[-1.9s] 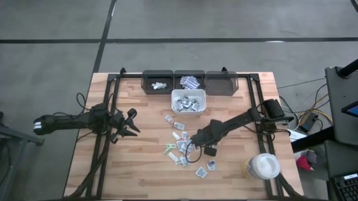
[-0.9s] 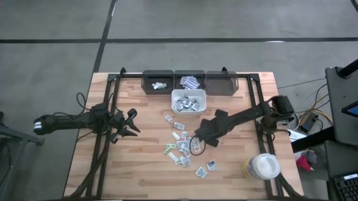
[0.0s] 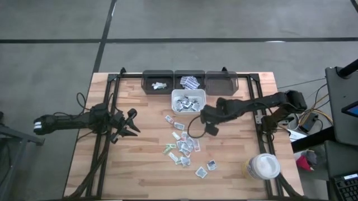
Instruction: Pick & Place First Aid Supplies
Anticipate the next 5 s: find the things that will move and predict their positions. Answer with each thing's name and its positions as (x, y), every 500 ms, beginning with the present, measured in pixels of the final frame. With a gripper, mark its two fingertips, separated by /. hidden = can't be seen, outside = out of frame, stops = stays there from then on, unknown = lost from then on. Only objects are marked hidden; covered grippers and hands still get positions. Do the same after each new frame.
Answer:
robot's right gripper: (212, 118)/(212, 118) (213, 123)/(213, 123) (193, 110)/(193, 110) (191, 100)/(191, 100) (192, 102)/(193, 100) (201, 112)/(203, 108) (214, 139)/(214, 135) (212, 146)/(212, 142) (209, 147)/(209, 143) (210, 146)/(210, 144) (211, 144)/(211, 144)

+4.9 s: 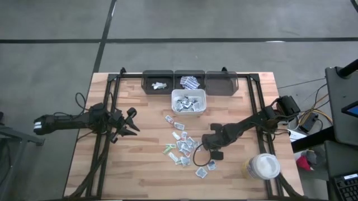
robot's left gripper: (140, 131)/(138, 134) (140, 131)/(138, 134) (140, 131)/(138, 134) (140, 131)/(138, 134) (143, 123)/(142, 127) stops
robot's right gripper: (211, 144)/(211, 144) (205, 143)/(205, 143) (185, 122)/(185, 122) (191, 100)/(191, 100) (193, 101)/(193, 101) (192, 101)/(192, 101) (191, 105)/(190, 101) (193, 132)/(193, 128) (206, 158)/(204, 154) (211, 163)/(209, 158) (211, 166)/(210, 161)

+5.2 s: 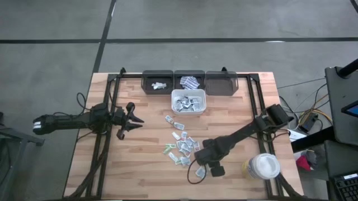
square wipe packet: hidden (210, 165) hidden hidden hidden hidden hidden hidden (195, 107) stops
robot's right gripper: (210, 165)/(209, 161) (207, 159)/(207, 159) (198, 142)/(198, 142) (180, 108)/(180, 108) (194, 104)/(194, 104) (195, 102)/(195, 102) (193, 103)/(193, 99) (193, 130)/(192, 125) (197, 152)/(197, 148) (199, 168)/(201, 164) (202, 171)/(204, 168)

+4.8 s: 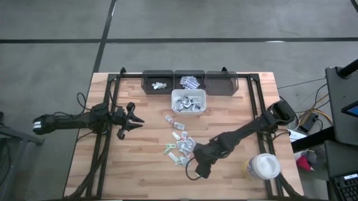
robot's right gripper: (201, 169)/(203, 165) (201, 174)/(202, 171) (197, 177)/(198, 175) (197, 170)/(197, 170) (210, 157)/(210, 157) (210, 157)/(211, 155) (208, 160)/(211, 156) (207, 165)/(211, 160) (206, 166)/(210, 161) (209, 162)/(210, 161) (189, 151)/(189, 151)

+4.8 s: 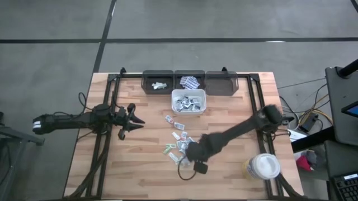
robot's right gripper: (201, 158)/(201, 158) (183, 107)/(183, 107) (191, 99)/(191, 99) (191, 105)/(191, 104) (191, 101)/(191, 96) (189, 110)/(189, 105) (187, 132)/(187, 126) (188, 148)/(189, 143) (190, 151)/(191, 146) (188, 152)/(189, 147) (187, 165)/(187, 160)

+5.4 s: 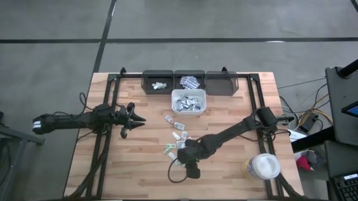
square wipe packet: (185, 161) hidden hidden hidden hidden hidden hidden hidden (187, 104) (187, 104) hidden
robot's right gripper: (186, 167)/(185, 161) (187, 169)/(187, 163) (186, 166)/(186, 162) (188, 162)/(188, 162) (188, 167)/(188, 167) (181, 163)/(181, 163) (182, 117)/(182, 117) (188, 104)/(188, 104) (191, 103)/(191, 103) (191, 105)/(191, 102) (191, 127)/(191, 123)

